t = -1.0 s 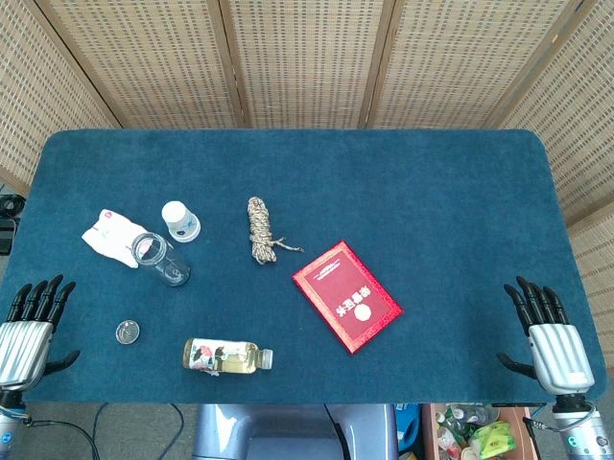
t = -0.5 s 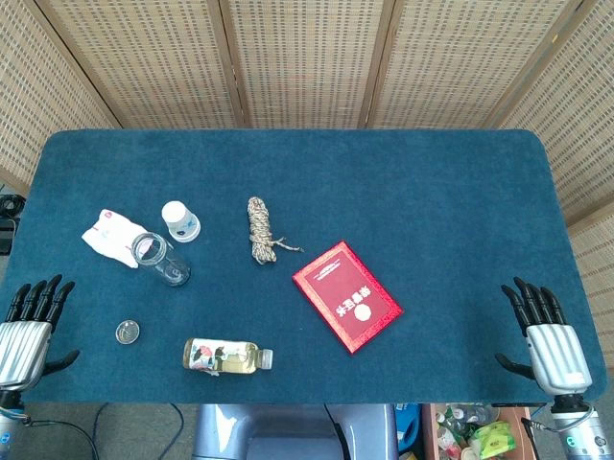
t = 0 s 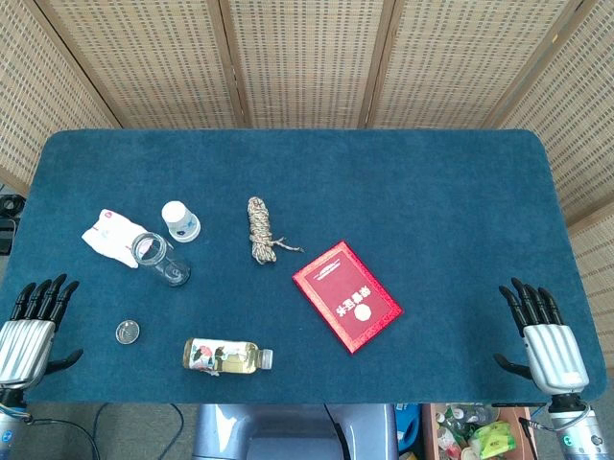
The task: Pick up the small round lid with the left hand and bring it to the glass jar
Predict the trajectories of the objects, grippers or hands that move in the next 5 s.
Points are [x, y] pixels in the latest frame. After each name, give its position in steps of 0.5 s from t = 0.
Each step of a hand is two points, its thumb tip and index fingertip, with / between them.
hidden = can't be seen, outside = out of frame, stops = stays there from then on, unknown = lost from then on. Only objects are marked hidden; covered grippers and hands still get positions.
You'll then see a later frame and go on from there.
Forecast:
left robot hand: [83, 350]/[79, 282] [94, 356]/[99, 287] [79, 356]/[93, 303] [93, 346]/[107, 308] [106, 338]/[117, 314] [112, 338]/[120, 320] [118, 337]/[124, 322] [124, 335]/[129, 324] [126, 333]/[129, 324] [126, 333]/[129, 327] [126, 333]/[128, 329]

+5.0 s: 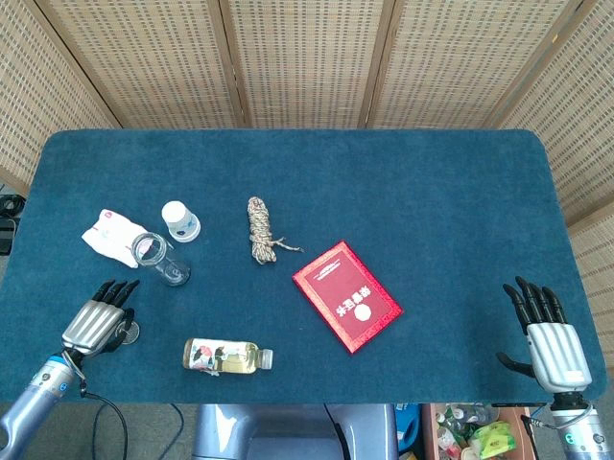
small round metal lid: [128, 332] [128, 332] [127, 329] [125, 314] [128, 288] [137, 261] [139, 245] [145, 245] [146, 247] [145, 247] [150, 249]
left robot hand: [126, 333]/[128, 329] [125, 333]/[126, 329] [123, 330]/[125, 326] [121, 315]/[122, 311] [123, 289]/[124, 285] [131, 259]/[132, 255] [134, 242]/[136, 239] [139, 242]/[141, 239] [141, 246]/[143, 241] [138, 245]/[140, 241] [138, 245]/[148, 215]

